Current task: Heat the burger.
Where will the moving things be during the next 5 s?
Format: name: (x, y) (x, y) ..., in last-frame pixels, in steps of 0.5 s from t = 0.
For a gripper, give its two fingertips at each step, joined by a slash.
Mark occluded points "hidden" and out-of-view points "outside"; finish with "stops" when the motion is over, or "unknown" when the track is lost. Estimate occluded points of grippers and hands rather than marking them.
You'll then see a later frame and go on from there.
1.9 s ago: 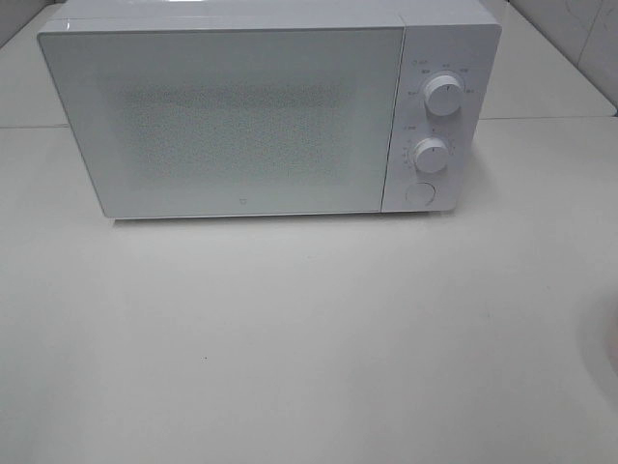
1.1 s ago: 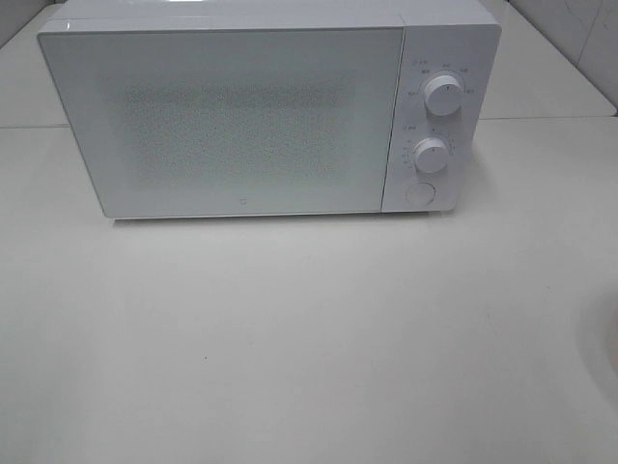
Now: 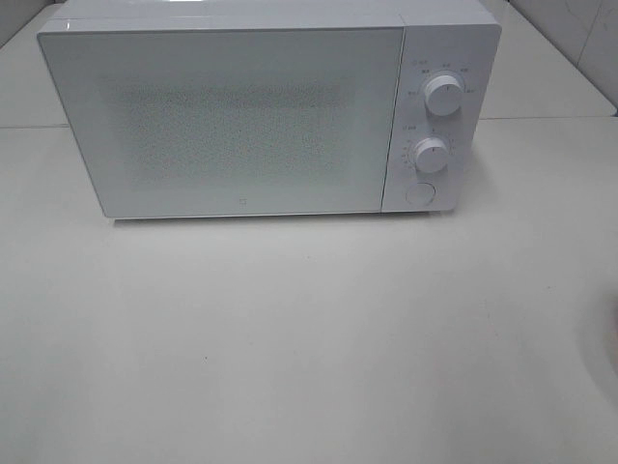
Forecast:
black robot gripper: outside outside (598, 123)/(603, 104) (544, 151)/(551, 131) (487, 198)/(495, 167) (448, 217)/(457, 189) (473, 194)/(476, 197) (475, 200)/(476, 208) (446, 192)/(447, 199) (428, 195)/(430, 202) (424, 196)/(426, 202)

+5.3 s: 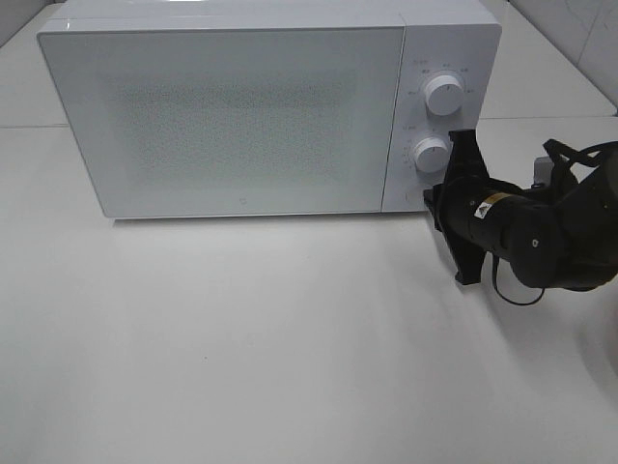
white microwave door: (234, 126) (234, 126) (234, 126) (234, 126) (204, 165) (167, 202) (135, 219) stops
black robot gripper: (423, 191)/(425, 198) (420, 192)/(422, 199) (413, 192)/(415, 198) (413, 191)/(415, 196) (413, 190)/(415, 196) (418, 185)/(420, 191) (428, 179)/(429, 186) (435, 191)/(438, 198) (461, 207)/(464, 215) (520, 254)/(526, 262) (568, 287)/(575, 293)

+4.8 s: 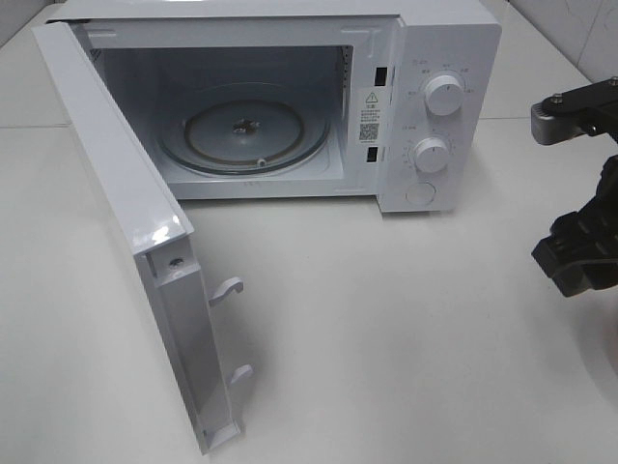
black robot gripper: (560, 285)/(567, 293) (584, 292)/(590, 294) (607, 298)/(613, 295) (602, 329)/(616, 315) (591, 356)/(616, 329) (602, 361)/(616, 336) (616, 356)/(616, 341) (616, 354)/(616, 343) (616, 356)/(616, 343) (616, 337)/(616, 327) (616, 324)/(616, 314)

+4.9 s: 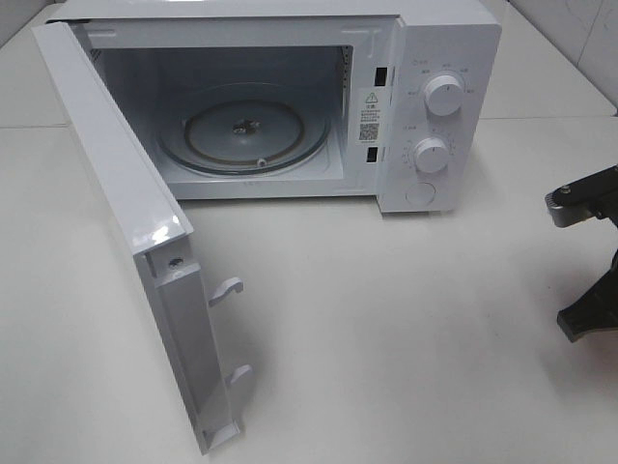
pink plate: hidden hidden (616, 285) (603, 278) (580, 264) (552, 246) (491, 236) (415, 234) (353, 239) (345, 236) (333, 220)
burger: hidden hidden hidden hidden hidden (576, 208) (502, 197) (411, 190) (345, 191) (336, 190) (325, 173)
black robot gripper: (616, 324)/(616, 314) (616, 323)/(616, 313) (616, 323)/(616, 313) (584, 320)/(586, 310) (557, 310)/(561, 299) (535, 295)/(539, 284) (492, 290)/(495, 279) (441, 287)/(444, 276) (403, 281)/(406, 270) (404, 269)/(407, 258) (402, 246)/(404, 236)

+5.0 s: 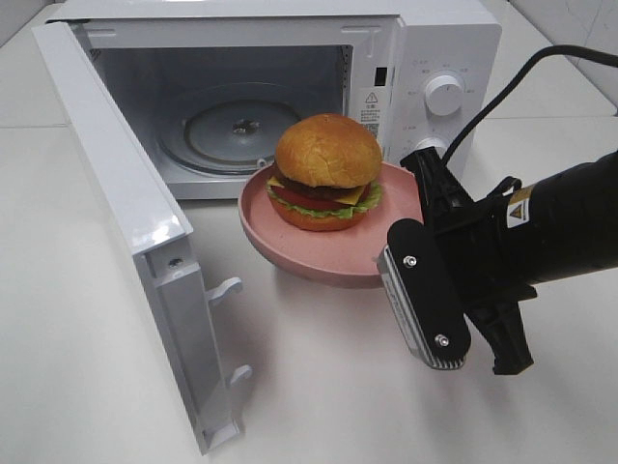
pink plate: (333, 220) (322, 195) (314, 199) (295, 189) (274, 187) (253, 171) (242, 158) (240, 145) (247, 130) (252, 125) (251, 126)
burger: (325, 173) (312, 146) (304, 152) (288, 145) (267, 148) (249, 132) (239, 122) (238, 109) (242, 95) stops
black robot gripper: (402, 246)/(404, 236) (396, 222)/(398, 212) (384, 224)/(386, 213) (357, 212)/(359, 202) (329, 208)/(331, 198) (305, 188)/(307, 179) (289, 173)/(291, 164) (280, 160)/(282, 150) (274, 146)/(276, 137) (276, 142)/(278, 133) (278, 156)/(281, 120)

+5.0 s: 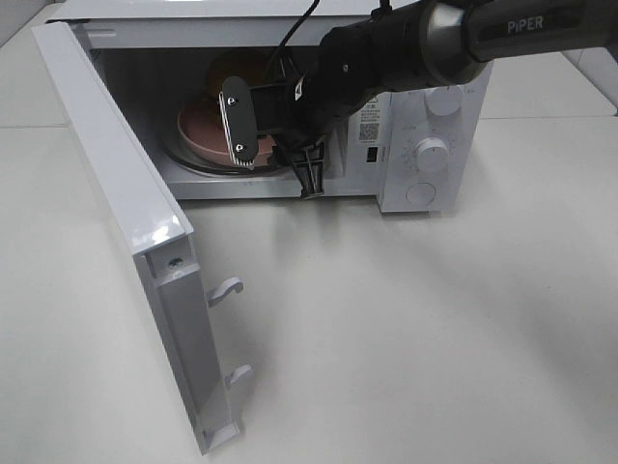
black robot gripper: (278, 156)/(281, 120) (293, 180)/(298, 123) (307, 205)/(315, 126) (362, 214)/(361, 155) (418, 223)/(407, 184) (485, 248)/(466, 221) (574, 276)/(554, 243) outside outside outside outside

